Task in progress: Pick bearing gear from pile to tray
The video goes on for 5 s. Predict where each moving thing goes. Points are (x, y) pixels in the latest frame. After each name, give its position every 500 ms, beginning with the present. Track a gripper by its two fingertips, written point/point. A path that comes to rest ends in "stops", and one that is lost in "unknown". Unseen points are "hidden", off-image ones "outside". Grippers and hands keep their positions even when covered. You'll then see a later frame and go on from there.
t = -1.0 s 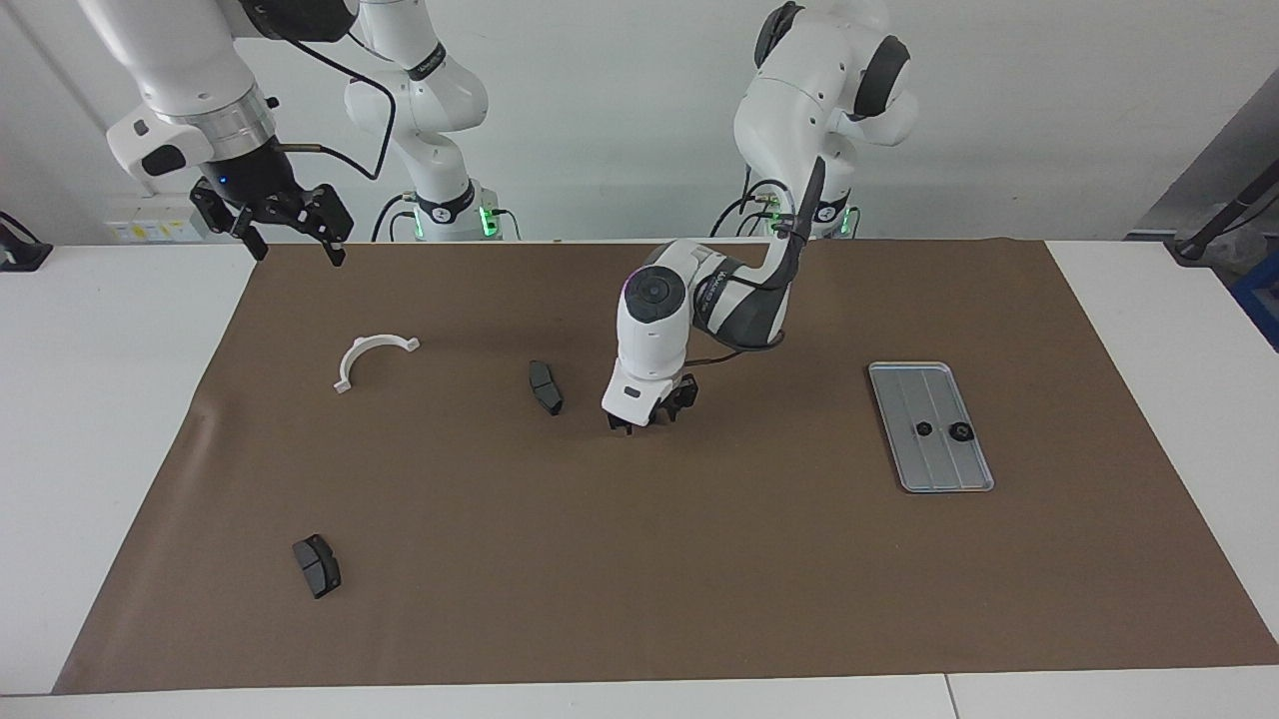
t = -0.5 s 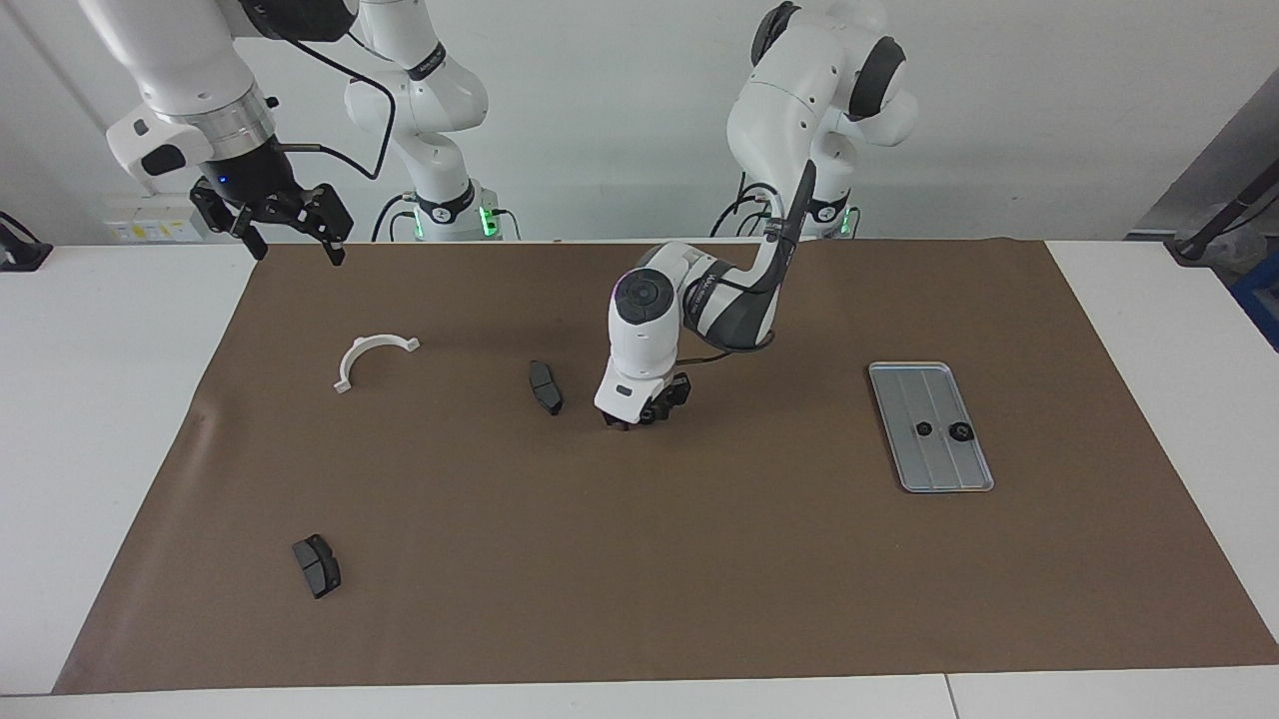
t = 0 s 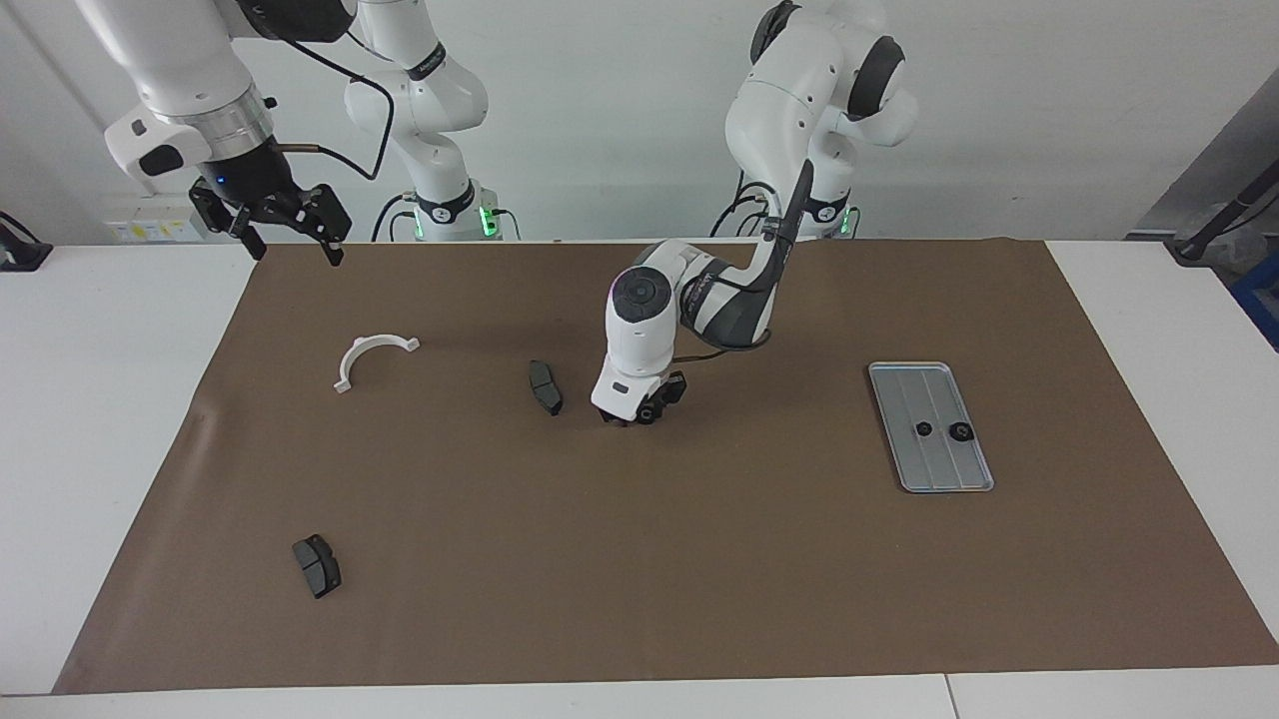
small black bearing gear: (646, 415) (643, 413) (668, 415) (782, 429) (914, 433) (938, 438) (926, 446) stops
robot's left gripper: (625, 424)/(657, 415) (630, 419)/(650, 413) (644, 422)/(663, 415) (761, 436)/(781, 428) (934, 432)/(955, 429) (936, 439)/(956, 438) (915, 441)/(948, 440) (922, 430)/(964, 429) (962, 368)/(1020, 367) (974, 262)/(1042, 263) (990, 189)/(1062, 190)

